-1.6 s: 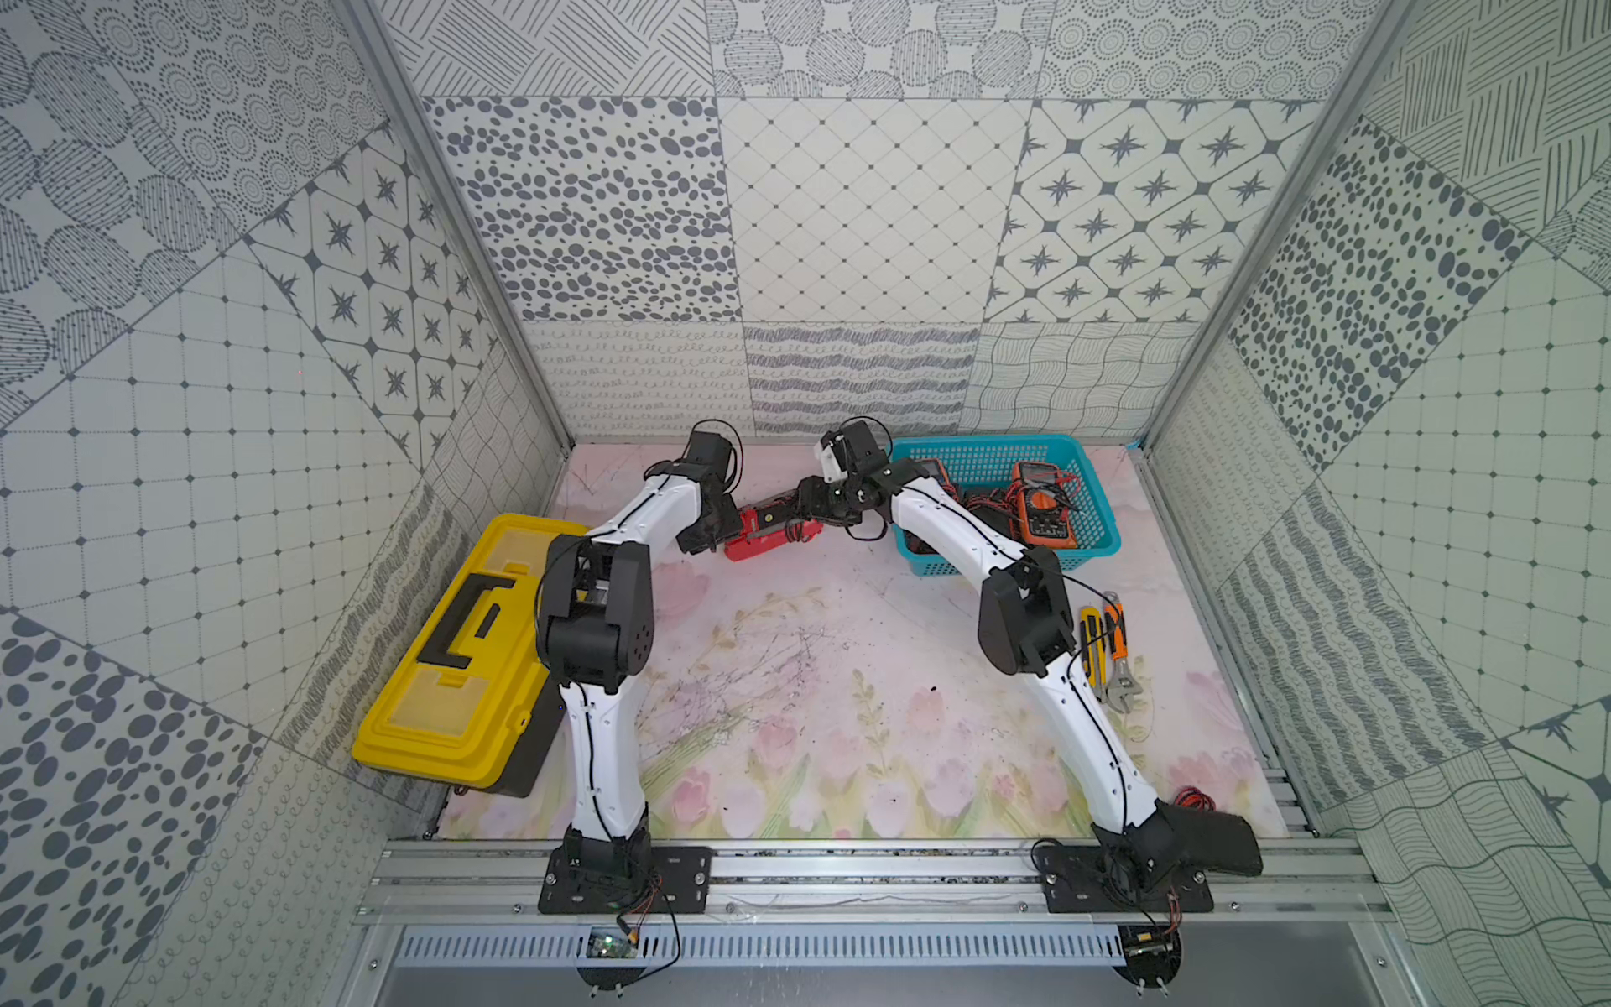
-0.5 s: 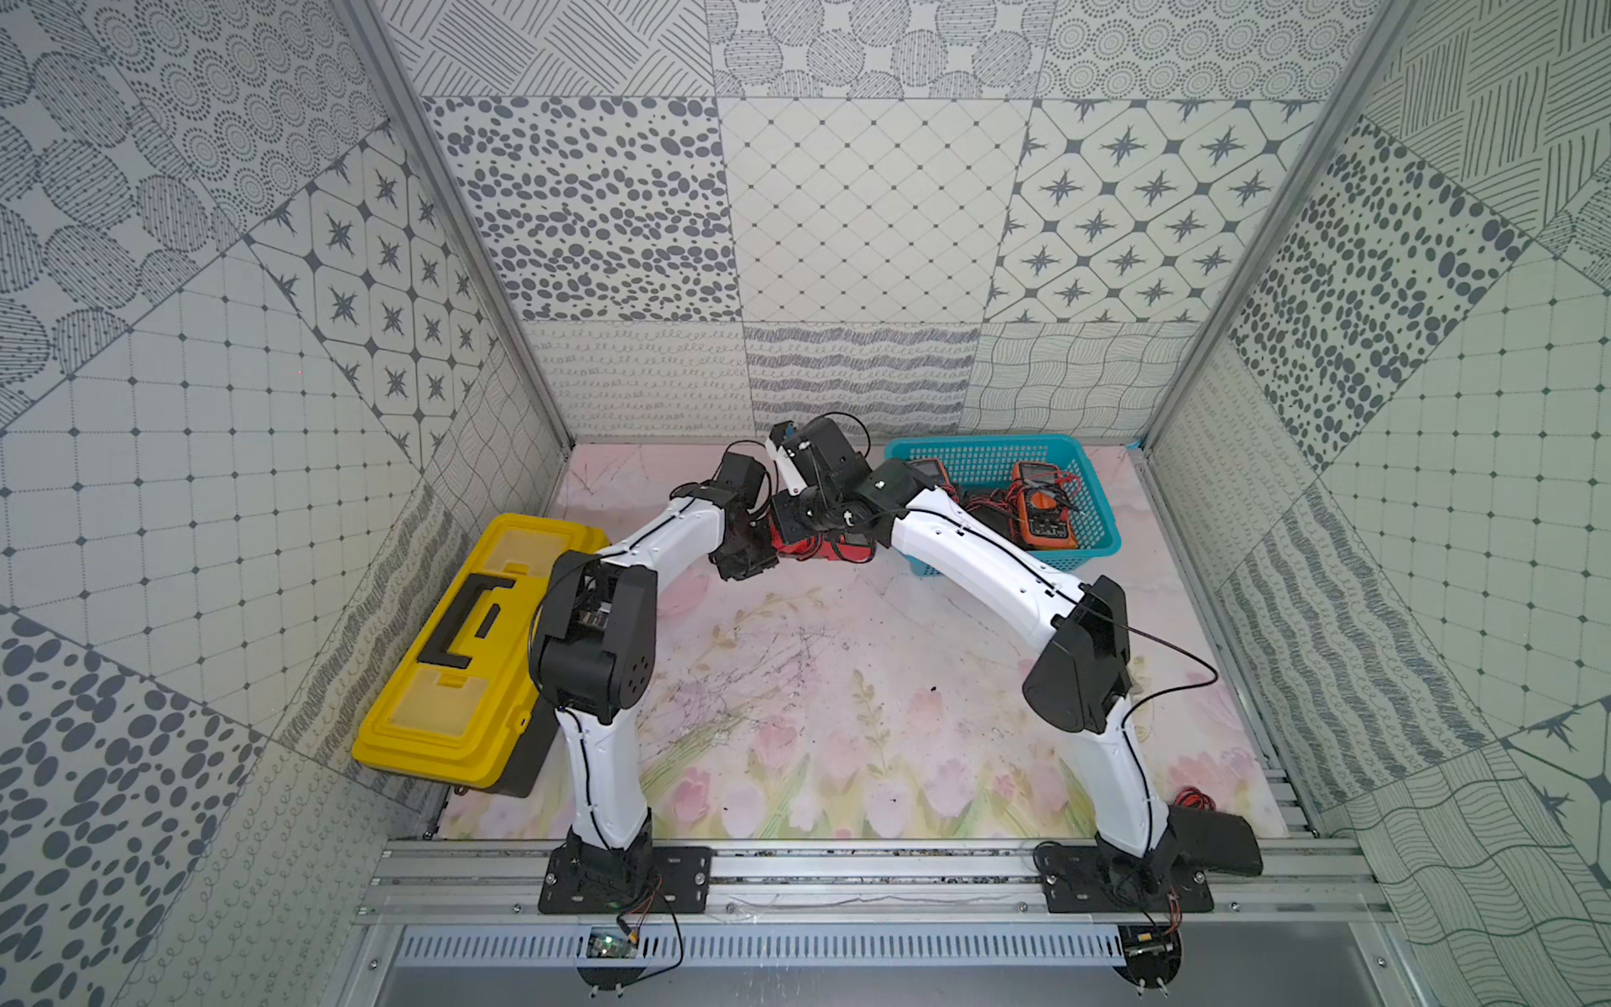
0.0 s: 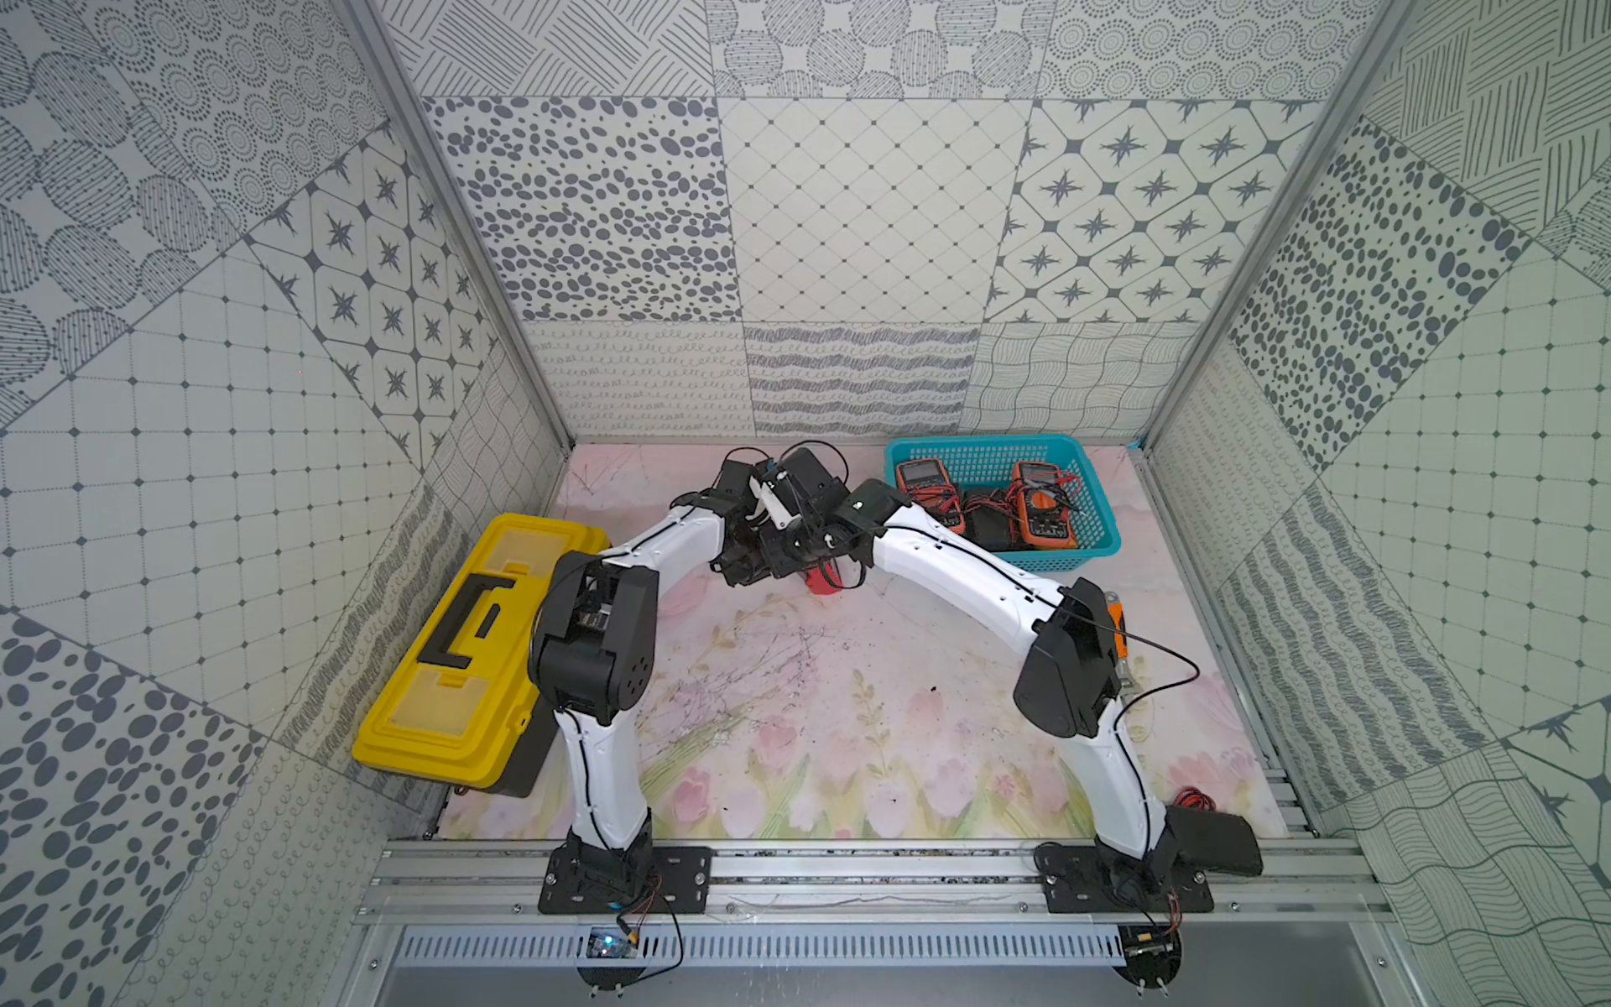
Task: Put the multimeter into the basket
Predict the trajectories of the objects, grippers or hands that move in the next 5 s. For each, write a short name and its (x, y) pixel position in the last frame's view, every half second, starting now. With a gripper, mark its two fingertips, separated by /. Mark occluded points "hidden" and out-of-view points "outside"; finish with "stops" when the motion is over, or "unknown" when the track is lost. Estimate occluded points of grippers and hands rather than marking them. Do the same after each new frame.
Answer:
red multimeter with leads: (815, 559) (795, 566) (775, 573) (773, 570) (773, 563) (773, 560) (764, 567) (757, 570) (753, 574) (755, 577) (766, 564)
robot's left gripper: (772, 570)/(781, 565) (718, 573)/(727, 566) (698, 580)/(707, 574) (679, 578)/(694, 571) (660, 563)/(697, 545) (658, 562)/(690, 546) (661, 570)/(692, 555) stops
robot's right gripper: (773, 552)/(776, 551) (751, 580)/(755, 578) (739, 591)/(765, 578) (746, 558)/(780, 544) (771, 550)/(811, 527) (772, 571)/(800, 533) (759, 573)/(776, 527) (754, 595)/(765, 549) (764, 612)/(775, 568) (766, 614)/(776, 575) (778, 614)/(797, 575)

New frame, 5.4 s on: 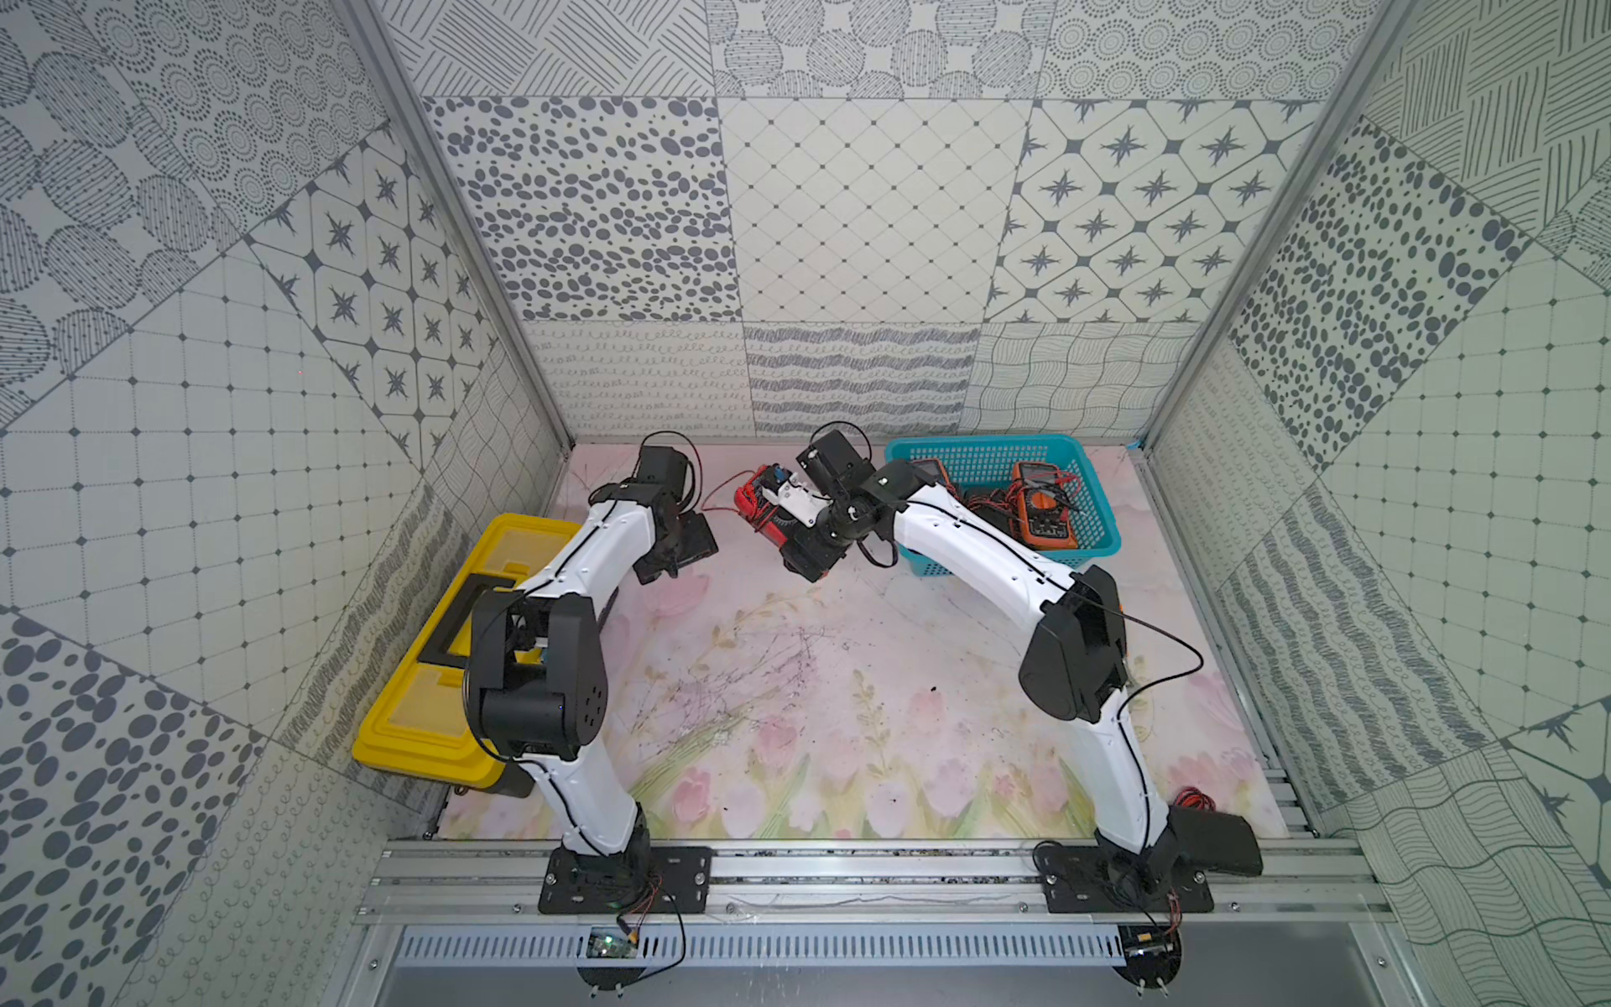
red multimeter with leads: (780, 516) (921, 468) (1017, 473) (997, 496) stops
robot's left gripper: (661, 568)/(704, 550) (659, 555)/(703, 534) (661, 562)/(705, 540) (667, 563)/(710, 539) (668, 562)/(711, 537) (666, 557)/(709, 532) (653, 585)/(702, 559) (644, 603)/(701, 582) (636, 605)/(695, 594) (644, 608)/(702, 601) (646, 592)/(704, 586)
robot's right gripper: (791, 563)/(823, 527) (908, 507)/(954, 485) (991, 499)/(1042, 493) (975, 522)/(1023, 517) (970, 519)/(1024, 514) (989, 483)/(1048, 481) (1017, 527)/(1080, 530) (1024, 559)/(1086, 560) stops

